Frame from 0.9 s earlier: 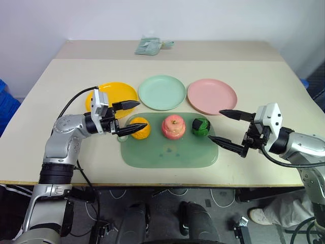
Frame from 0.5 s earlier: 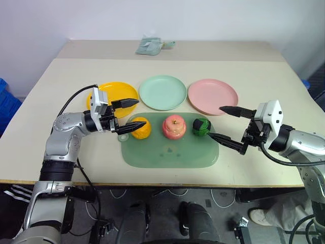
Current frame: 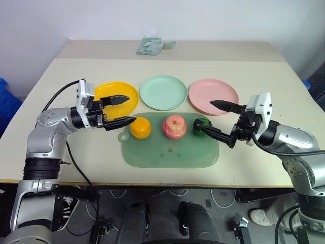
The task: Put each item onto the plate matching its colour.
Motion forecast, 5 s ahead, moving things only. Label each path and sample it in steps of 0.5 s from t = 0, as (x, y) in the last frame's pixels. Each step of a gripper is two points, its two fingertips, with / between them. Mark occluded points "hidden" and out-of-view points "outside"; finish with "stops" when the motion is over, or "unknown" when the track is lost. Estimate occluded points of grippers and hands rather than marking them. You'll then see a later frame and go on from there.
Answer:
orange fruit: (141, 128) (141, 128) (141, 128) (142, 126) (118, 89) (110, 92) (111, 93) (112, 94) stops
left gripper: (130, 98)/(137, 118) (131, 105)/(138, 124) (139, 113)/(147, 130) (146, 116)/(154, 132) (116, 81)/(132, 88) (105, 86)/(122, 89) (106, 86)/(123, 91) (121, 93)/(133, 105) (136, 99)/(142, 119) (142, 102)/(145, 124) (141, 103)/(144, 124)
right gripper: (210, 102)/(197, 125) (205, 109)/(194, 131) (205, 106)/(193, 129) (204, 104)/(192, 127) (208, 80)/(191, 97) (191, 80)/(173, 99) (187, 84)/(171, 106) (195, 93)/(181, 114) (203, 103)/(190, 122) (207, 106)/(193, 125) (194, 100)/(181, 121)

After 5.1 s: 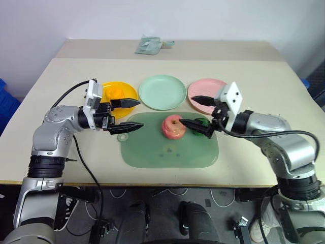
pink-red apple: (174, 127) (174, 127) (174, 127) (170, 128) (203, 93) (216, 90) (220, 94) (223, 99) (218, 100) (215, 102) hidden
green and black ball: (202, 127) hidden hidden hidden (200, 127) (198, 126) (198, 126) (201, 124) (178, 98) (159, 89) (159, 96)
left gripper: (141, 103)/(144, 124) (126, 108)/(131, 130) (123, 110)/(129, 133) (123, 108)/(130, 130) (125, 97)/(134, 118) (126, 96)/(135, 117) (126, 98)/(134, 119) (126, 99)/(134, 120) (120, 95)/(131, 113) (113, 90)/(128, 105) (122, 97)/(134, 115)
right gripper: (191, 98)/(178, 119) (173, 107)/(161, 129) (174, 110)/(161, 128) (172, 114)/(161, 129) (207, 84)/(194, 92) (211, 88)/(199, 99) (199, 105)/(188, 121) (199, 115)/(193, 132) (180, 90)/(170, 104) (164, 69)/(151, 80) (181, 84)/(167, 99)

